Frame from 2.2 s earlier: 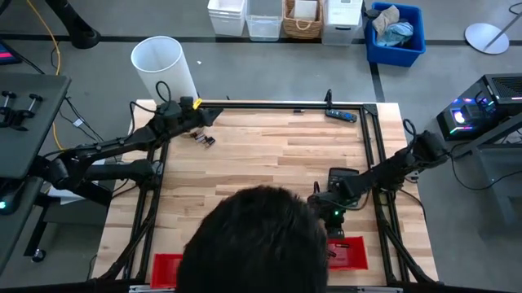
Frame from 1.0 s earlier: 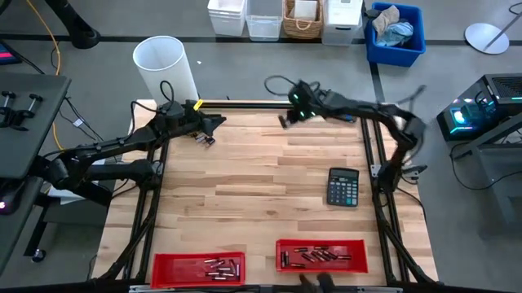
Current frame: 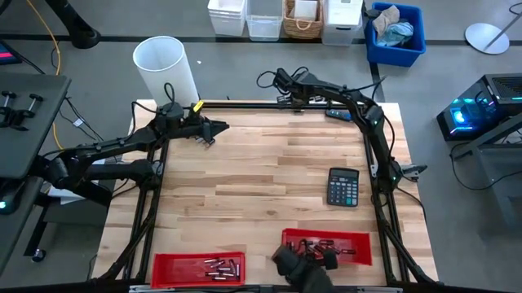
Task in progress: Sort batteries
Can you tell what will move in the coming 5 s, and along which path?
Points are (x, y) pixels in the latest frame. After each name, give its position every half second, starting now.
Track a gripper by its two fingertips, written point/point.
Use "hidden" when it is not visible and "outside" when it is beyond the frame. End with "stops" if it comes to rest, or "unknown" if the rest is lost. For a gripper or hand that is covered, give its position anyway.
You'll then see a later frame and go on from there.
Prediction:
black battery: (299, 111) hidden hidden hidden (304, 124) (307, 132) hidden hidden hidden hidden hidden
robot's left gripper: (226, 123)/(229, 125) (225, 122)/(228, 124) (224, 120)/(228, 123) (223, 118)/(227, 120) (222, 116)/(226, 119) (222, 116)/(226, 119) (222, 116)/(226, 119) (222, 115)/(226, 118) (222, 107)/(225, 109) (224, 111)/(227, 114) (229, 121)/(232, 126)
robot's right gripper: (299, 103)/(300, 103) (294, 101)/(294, 101) (305, 113)/(305, 113) (300, 109)/(300, 109) (299, 108)/(299, 108) (310, 121)/(310, 121) (313, 149)/(314, 143) (315, 161)/(314, 153) (311, 159)/(312, 158) (313, 227)/(313, 225) (314, 247)/(315, 237)

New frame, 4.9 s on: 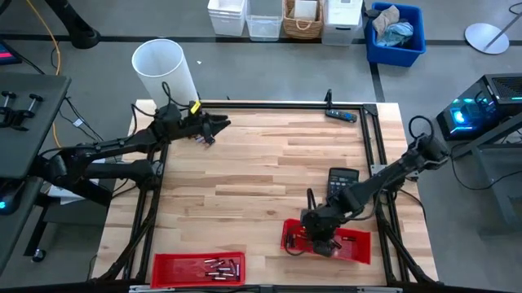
black battery: (210, 143) (210, 143) hidden hidden (262, 173) (271, 189) (287, 214) (303, 239) stops
robot's left gripper: (228, 117)/(230, 121) (210, 135)/(217, 141) (207, 143)/(214, 150) (215, 151)/(216, 152) (237, 162)/(237, 163) (284, 197)/(283, 199) (299, 229)/(297, 236) (248, 153)/(252, 164) (209, 134)/(216, 142) (209, 131)/(212, 140) (205, 127)/(208, 136)
robot's right gripper: (314, 246)/(315, 239) (309, 215)/(310, 202) (303, 204)/(304, 192) (301, 205)/(303, 193) (311, 187)/(313, 175) (317, 157)/(323, 145) (306, 159)/(313, 150) (308, 158)/(314, 148) (305, 142)/(313, 133) (302, 133)/(310, 126) (302, 133)/(310, 126)

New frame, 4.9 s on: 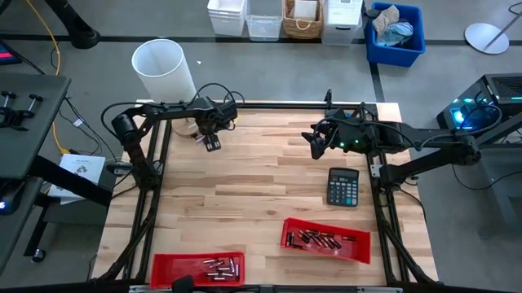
red tray with pink batteries: (198, 269) (198, 269) (198, 269) (198, 269) (199, 268) (199, 266) (200, 264) (201, 261) stops
robot's left gripper: (205, 130)/(208, 139) (205, 143)/(207, 150) (210, 138)/(212, 144) (206, 134)/(209, 140) (207, 133)/(210, 140) (210, 134)/(213, 141) (209, 134)/(213, 140) (207, 132)/(210, 139) (209, 127)/(212, 134) (205, 136)/(210, 142) (212, 133)/(218, 138)
robot's right gripper: (302, 133)/(310, 126) (302, 134)/(310, 127) (302, 134)/(310, 127) (301, 134)/(310, 127) (293, 142)/(301, 134) stops

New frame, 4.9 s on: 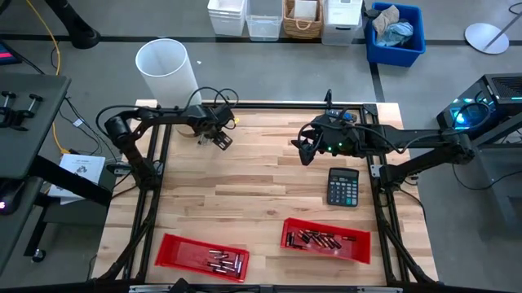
black battery: hidden hidden hidden (288, 203) (307, 242) stops
pink battery: (208, 142) (208, 142) (208, 142) (208, 142) (208, 142) (208, 142) hidden hidden hidden hidden (181, 245)
robot's left gripper: (213, 133)/(219, 137) (214, 139)/(218, 142) (237, 153)/(238, 154) (291, 202)/(291, 203) (307, 229)/(307, 238) (249, 161)/(253, 170) (205, 137)/(213, 141) (209, 143)/(214, 145) (211, 187)/(211, 189) (177, 258)/(176, 259) (188, 240)/(183, 251)
robot's right gripper: (292, 141)/(299, 133) (292, 142)/(300, 134) (294, 146)/(302, 138) (299, 128)/(307, 122) (296, 135)/(303, 128) (297, 138)/(304, 129) (299, 128)/(308, 122) (300, 125)/(309, 118) (300, 128)/(308, 119) (304, 133)/(312, 123) (304, 132)/(312, 123)

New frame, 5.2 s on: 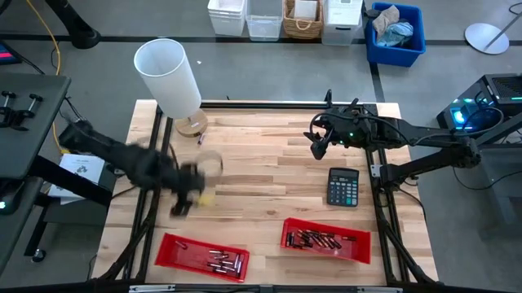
pink battery: (201, 140) hidden hidden hidden hidden hidden hidden hidden (190, 260) stops
robot's left gripper: (198, 196)/(196, 208) (199, 138)/(208, 143) (200, 139)/(209, 143) (215, 149)/(216, 149) (212, 209)/(211, 211) (192, 252)/(191, 254) (195, 219)/(192, 230) (202, 152)/(202, 153) (202, 158)/(202, 158) stops
robot's right gripper: (304, 132)/(312, 123) (304, 132)/(312, 123) (304, 131)/(313, 122) (305, 131)/(313, 122) (306, 134)/(314, 125) (306, 134)/(314, 125) (305, 136)/(313, 127) (316, 144)/(317, 143) (337, 139)/(337, 139) (334, 153)/(334, 153) (327, 167)/(327, 167)

